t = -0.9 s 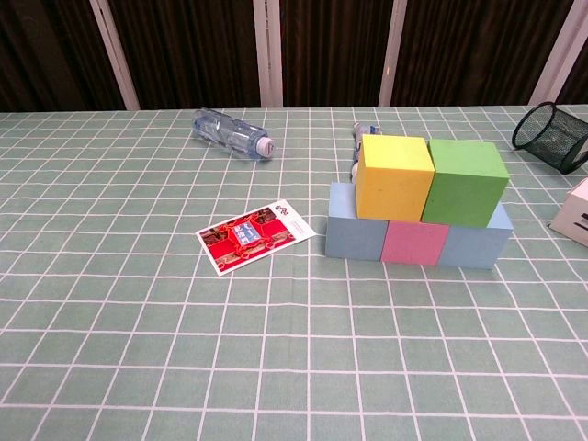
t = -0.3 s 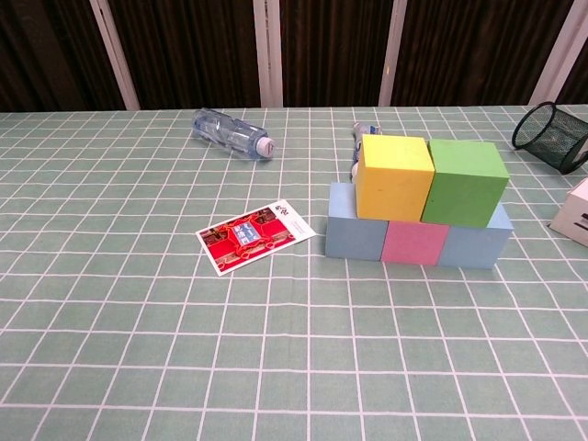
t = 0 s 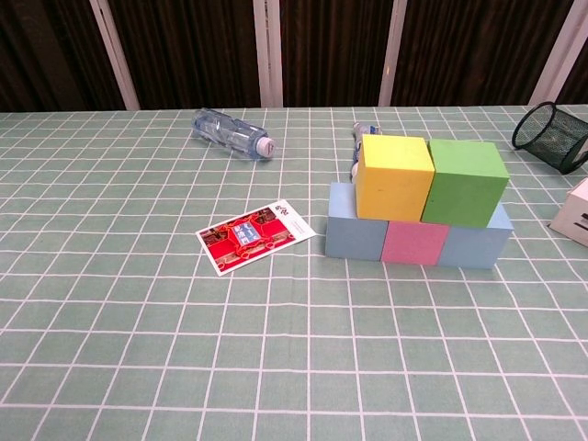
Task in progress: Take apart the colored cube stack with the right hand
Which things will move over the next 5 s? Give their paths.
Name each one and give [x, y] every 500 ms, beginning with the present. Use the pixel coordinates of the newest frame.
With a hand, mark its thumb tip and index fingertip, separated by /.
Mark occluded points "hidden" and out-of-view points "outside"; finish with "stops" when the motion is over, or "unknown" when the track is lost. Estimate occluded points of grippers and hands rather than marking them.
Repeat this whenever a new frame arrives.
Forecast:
green cube: [464, 182] [464, 182] [464, 182] [464, 182] [463, 182] [456, 183] [474, 146] [481, 137] [476, 139] [479, 130] [479, 130]
yellow cube: [393, 177] [393, 177] [393, 177] [393, 177] [391, 177] [378, 177] [371, 177] stops
pink cube: [415, 227] [415, 227] [415, 227] [415, 227] [413, 227] [401, 228] [394, 228] stops
blue cube: [473, 230] [473, 230] [473, 230] [473, 230] [472, 230] [466, 233] [483, 197] [548, 131] [563, 117] [574, 179] [586, 252]
blue cube: [356, 221] [356, 221] [356, 221] [356, 221] [354, 221] [342, 220] [336, 220] stops
right robot hand: outside outside outside [543, 261]/[530, 165] [485, 248]/[485, 162] [463, 245]/[475, 171] [471, 207]/[492, 143] [533, 147]/[551, 89] [549, 131]/[566, 78] outside outside

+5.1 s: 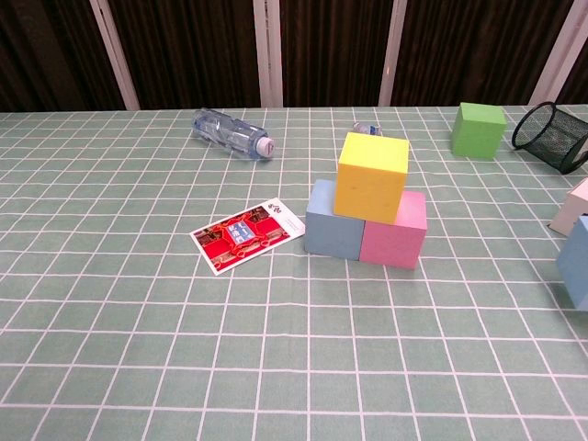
yellow cube: [371, 177] [371, 177] [371, 177] [371, 177] [371, 175] [369, 176] [396, 175] [456, 195] [517, 201] [497, 195] [496, 193]
pink cube: [394, 228] [394, 228] [394, 228] [394, 228] [393, 224] [393, 223] [431, 195] [520, 125] [507, 129] [473, 116] [452, 125]
blue cube: [586, 264] [586, 280] stops
right robot hand: outside outside [523, 227]/[507, 134] [430, 245]/[435, 167] [407, 242]/[419, 170] [384, 233]/[402, 183] [420, 207]/[437, 157] [508, 146]/[522, 89] [495, 142]/[515, 88] [461, 125]/[483, 78] [439, 135]/[458, 90]

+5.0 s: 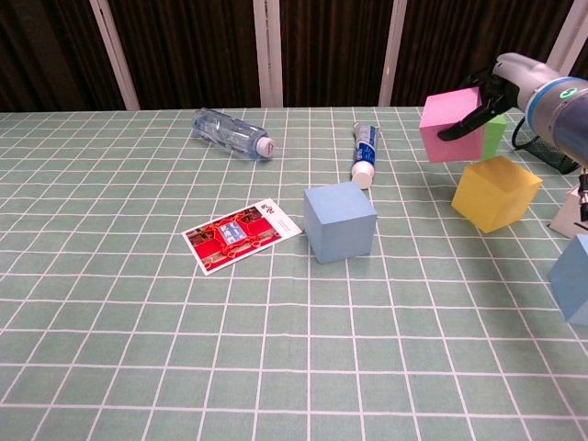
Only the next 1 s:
pink cube: [452, 125] [446, 143] [446, 143]
right robot hand: [439, 135]/[458, 90] [454, 107]/[490, 32] outside

